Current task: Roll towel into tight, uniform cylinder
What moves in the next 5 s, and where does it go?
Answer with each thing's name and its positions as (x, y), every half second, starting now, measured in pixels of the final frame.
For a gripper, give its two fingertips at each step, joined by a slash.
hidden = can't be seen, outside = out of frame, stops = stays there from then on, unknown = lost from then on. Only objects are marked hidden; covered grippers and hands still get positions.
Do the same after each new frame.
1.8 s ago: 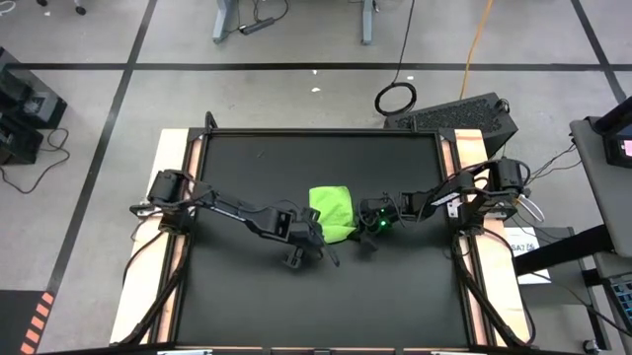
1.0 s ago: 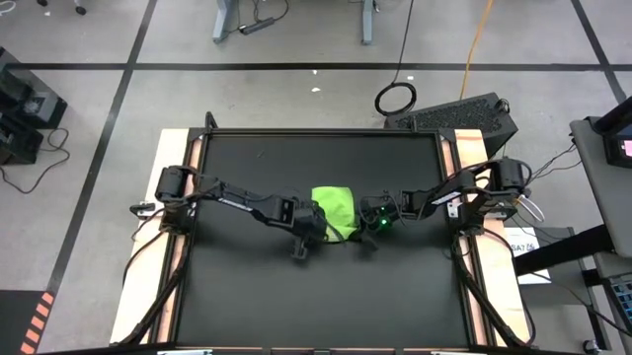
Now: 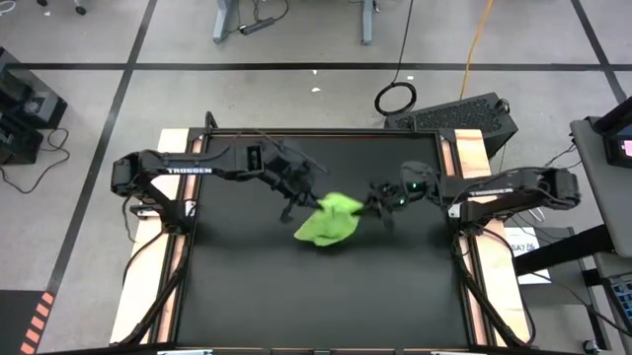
lime green towel: (330, 219) (334, 195) (332, 201) (334, 204) (337, 231) (336, 248) (335, 240) (333, 230) stops
left gripper: (320, 208)/(322, 205) (319, 193)/(321, 190) (315, 195)/(317, 192) (314, 201)/(317, 198) (313, 226)/(316, 224) (312, 234)/(315, 232) (313, 222)/(316, 220) (310, 215)/(314, 213) stops
right gripper: (354, 215)/(352, 212) (351, 195)/(350, 192) (353, 194)/(352, 191) (354, 201)/(353, 198) (357, 223)/(355, 221) (356, 230)/(353, 228) (353, 215)/(349, 213) (357, 202)/(351, 194) (347, 227)/(343, 217) (343, 245)/(339, 234) (348, 246)/(345, 237)

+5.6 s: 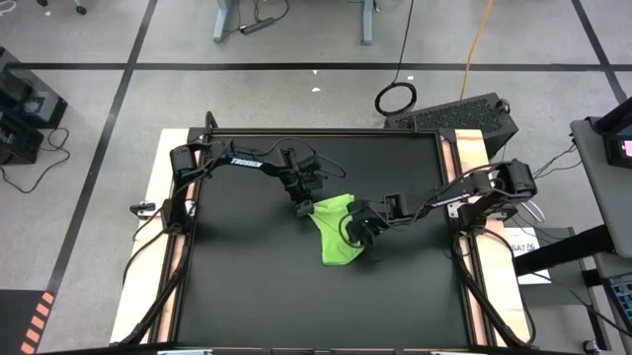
right gripper: (355, 247)/(353, 242) (360, 254)/(356, 247) (364, 258)/(359, 248) (367, 256)/(359, 245) (364, 259)/(356, 247) (356, 262)/(351, 253) (357, 261)/(353, 253) (360, 262)/(355, 255) (358, 262)/(354, 256) (357, 260)/(352, 252) (359, 252)/(353, 241)

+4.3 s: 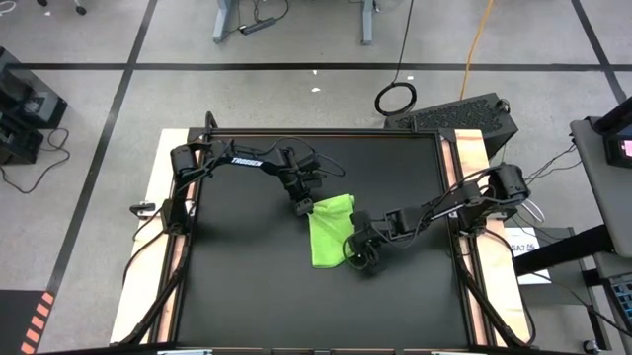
lime green towel: (333, 232) (333, 232) (333, 232) (334, 233) (334, 234) (335, 224) (337, 211) (338, 206) (335, 228) stops
left gripper: (309, 215)/(313, 213) (309, 215)/(313, 213) (309, 215)/(313, 213) (309, 215)/(313, 213) (309, 215)/(313, 213) (312, 215)/(316, 213) (317, 216)/(320, 213) (319, 221)/(322, 218) (314, 243)/(317, 240) (314, 246)/(317, 243) (313, 253)/(320, 246)
right gripper: (355, 261)/(351, 255) (359, 257)/(353, 246) (357, 237)/(351, 229) (355, 213)/(347, 209) (350, 210)/(346, 208) (352, 213)/(349, 211) (356, 217)/(352, 214) (358, 226)/(355, 222) (357, 251)/(354, 246) (359, 256)/(357, 244) (360, 259)/(358, 243)

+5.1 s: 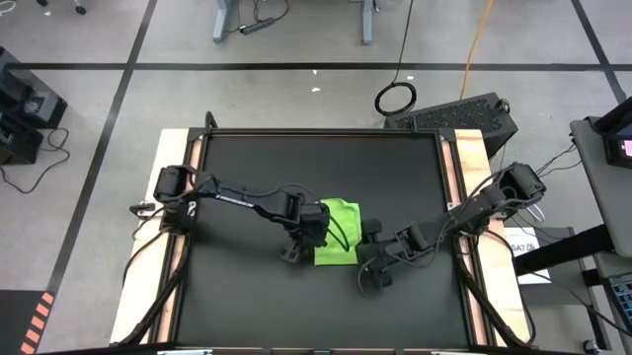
left gripper: (313, 255)/(321, 247) (312, 268)/(323, 255) (315, 268)/(325, 254) (318, 266)/(325, 255) (321, 262)/(325, 255) (321, 258)/(324, 254) (320, 255)/(323, 251) (321, 255)/(324, 251) stops
right gripper: (360, 259)/(358, 244) (362, 264)/(358, 247) (365, 265)/(361, 248) (366, 263)/(361, 247) (365, 262)/(359, 244) (363, 261)/(358, 248) (362, 260)/(359, 254) (364, 263)/(361, 257) (366, 265)/(364, 256) (371, 264)/(367, 251) (375, 264)/(369, 248)

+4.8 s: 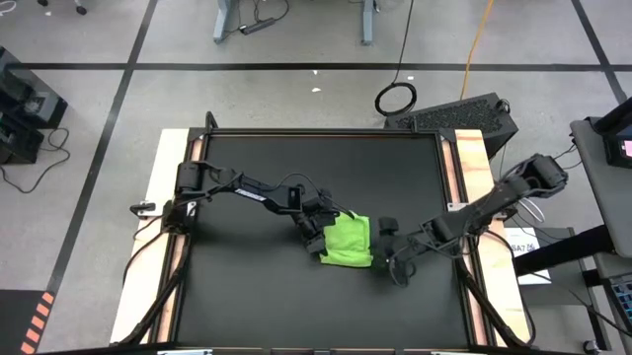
left gripper: (325, 255)/(328, 251) (324, 255)/(327, 251) (324, 254)/(327, 250) (321, 249)/(328, 239) (318, 253)/(327, 240) (315, 267)/(325, 251) (313, 272)/(325, 253) (311, 270)/(324, 252) (313, 271)/(325, 253) (316, 273)/(327, 256) (322, 267)/(327, 257)
right gripper: (376, 263)/(370, 248) (372, 266)/(366, 249) (366, 266)/(360, 248) (365, 266)/(361, 250) (364, 266)/(361, 254) (363, 268)/(361, 261) stops

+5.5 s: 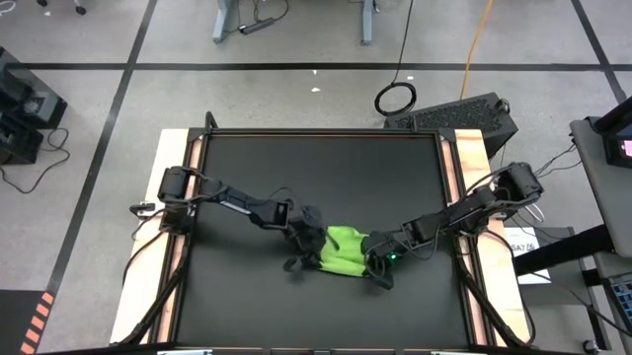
left gripper: (318, 268)/(322, 263) (319, 268)/(322, 263) (321, 261)/(324, 257) (323, 254)/(326, 250) (322, 254)/(325, 250) (316, 251)/(321, 242) (307, 252)/(319, 242) (317, 265)/(328, 248) (320, 265)/(329, 249) (320, 260)/(325, 252) (311, 258)/(315, 252)
right gripper: (365, 270)/(363, 264) (374, 268)/(369, 251) (370, 270)/(365, 252) (365, 271)/(360, 252) (362, 271)/(359, 255) (358, 264)/(357, 253) (357, 263)/(354, 257) (355, 264)/(354, 258) (355, 264)/(354, 258) (356, 264)/(354, 258) (358, 266)/(354, 252)

